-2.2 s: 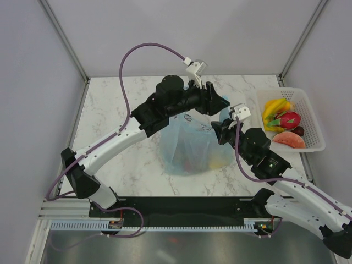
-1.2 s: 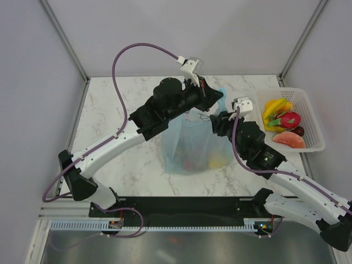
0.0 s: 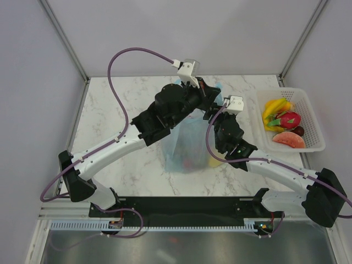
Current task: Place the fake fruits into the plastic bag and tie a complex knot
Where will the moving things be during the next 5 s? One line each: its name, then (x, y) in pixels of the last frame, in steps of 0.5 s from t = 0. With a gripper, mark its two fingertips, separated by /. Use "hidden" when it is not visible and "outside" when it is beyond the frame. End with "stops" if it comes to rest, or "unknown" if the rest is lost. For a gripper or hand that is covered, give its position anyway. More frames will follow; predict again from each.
light blue plastic bag: (194, 136) (194, 136) (194, 138) (194, 141) (194, 141) (194, 142) (194, 142) (193, 141) (193, 140) (194, 141) (194, 144)
left gripper: (221, 91)/(220, 90) (219, 92)/(218, 91) (203, 98)/(193, 92) (187, 110)/(172, 104) (196, 121)/(180, 114) (195, 119)/(183, 112) (180, 119)/(177, 117) (169, 122)/(165, 118) (172, 123)/(166, 117) (171, 122)/(169, 120) (179, 132)/(178, 131)
right gripper: (206, 113)/(212, 106) (217, 115)/(220, 109) (218, 115)/(219, 113) (217, 118)/(219, 116) (217, 119)/(219, 117) (217, 118)/(219, 117) (217, 119)/(219, 117) (216, 120)/(218, 119) (215, 120)/(217, 118) (213, 119)/(215, 117) (207, 120)/(209, 119)

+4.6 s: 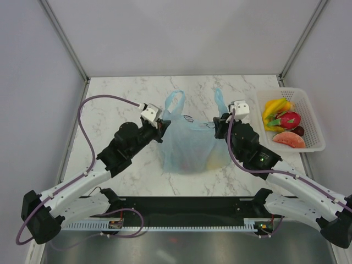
light blue plastic bag: (194, 141) (194, 145) (192, 150) (189, 150) (184, 145) (181, 145) (181, 145) (180, 145) (180, 144) (182, 145) (184, 149)
left gripper: (171, 122)/(170, 121) (180, 133)/(179, 132) (183, 141)/(181, 139) (179, 136)/(178, 135) (171, 131)/(170, 129) (168, 138)/(164, 121) (175, 136)/(165, 112) (182, 127)/(168, 107) (178, 119)/(169, 109) (173, 121)/(171, 119) (177, 133)/(176, 131)
right gripper: (213, 119)/(215, 117) (207, 121)/(208, 119) (205, 128)/(206, 126) (201, 132)/(202, 130) (195, 127)/(197, 125) (193, 124)/(195, 122) (194, 124)/(195, 122) (194, 123)/(196, 122) (195, 123)/(197, 121) (195, 124)/(197, 122) (197, 132)/(198, 130)

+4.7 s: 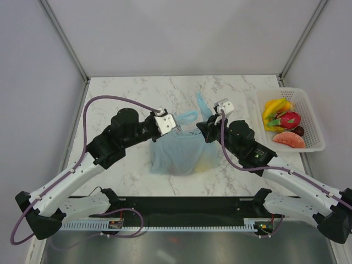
light blue plastic bag: (183, 146) (185, 151) (184, 154) (184, 155) (184, 157) (185, 158) stops
left gripper: (174, 126)/(173, 124) (180, 139)/(180, 136) (181, 141)/(181, 138) (181, 140)/(181, 138) (182, 140)/(181, 137) (182, 142)/(181, 140) (184, 145)/(184, 143) (186, 146)/(186, 143) (188, 145)/(188, 142) (190, 144)/(190, 141) (195, 146)/(194, 141)
right gripper: (196, 125)/(197, 123) (197, 138)/(199, 136) (196, 142)/(198, 141) (195, 144)/(199, 141) (192, 147)/(204, 140) (192, 152)/(208, 140) (191, 158)/(209, 139) (190, 158)/(209, 138) (190, 155)/(209, 139) (191, 152)/(208, 140) (194, 149)/(204, 142)

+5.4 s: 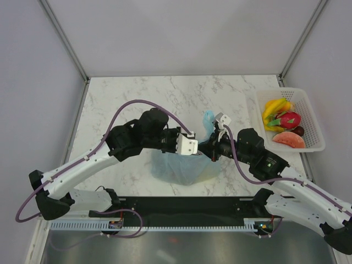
light blue plastic bag: (186, 159) (186, 156) (188, 154) (189, 154) (190, 153) (191, 153) (191, 151) stops
left gripper: (199, 147)/(198, 142) (197, 141)/(190, 126) (196, 143)/(183, 118) (199, 142)/(187, 119) (202, 140)/(191, 120) (201, 144)/(190, 125) (198, 139)/(185, 120) (183, 136)/(176, 125) (192, 140)/(189, 135) (199, 135)/(197, 132) (202, 131)/(200, 129)
right gripper: (196, 147)/(200, 144) (199, 140)/(201, 138) (200, 137)/(202, 135) (202, 136)/(203, 134) stops

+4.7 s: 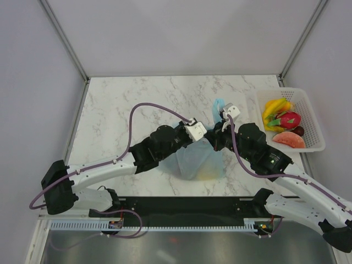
left gripper: (201, 131)/(199, 129) (202, 131)/(201, 129) (204, 131)/(203, 129) (205, 134)/(205, 131) (204, 144)/(203, 139) (201, 144)/(197, 130) (198, 132)/(188, 113) (204, 120)/(191, 100) (216, 108)/(204, 92) (211, 109)/(204, 98) (206, 110)/(202, 105)

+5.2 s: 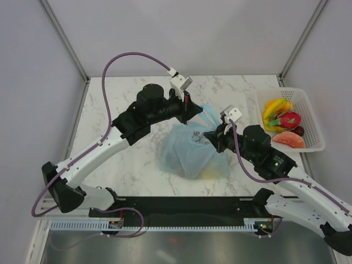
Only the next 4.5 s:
light blue plastic bag: (194, 149) (195, 148) (195, 149) (195, 151) (195, 151) (196, 151) (196, 150) (197, 150) (204, 150) (214, 144)
left gripper: (203, 110)/(202, 109) (196, 112)/(195, 111) (191, 119)/(190, 117) (188, 131)/(187, 130) (194, 138)/(194, 136) (204, 133)/(203, 132) (207, 129)/(206, 128) (207, 129)/(206, 128) (207, 124)/(206, 123) (207, 115)/(206, 114)
right gripper: (203, 134)/(205, 133) (201, 135)/(203, 134) (200, 135)/(202, 134) (201, 135)/(203, 133) (205, 135)/(207, 133) (207, 133)/(209, 131) (207, 130)/(209, 128) (203, 128)/(205, 126) (196, 123)/(198, 122) (189, 121)/(191, 119)

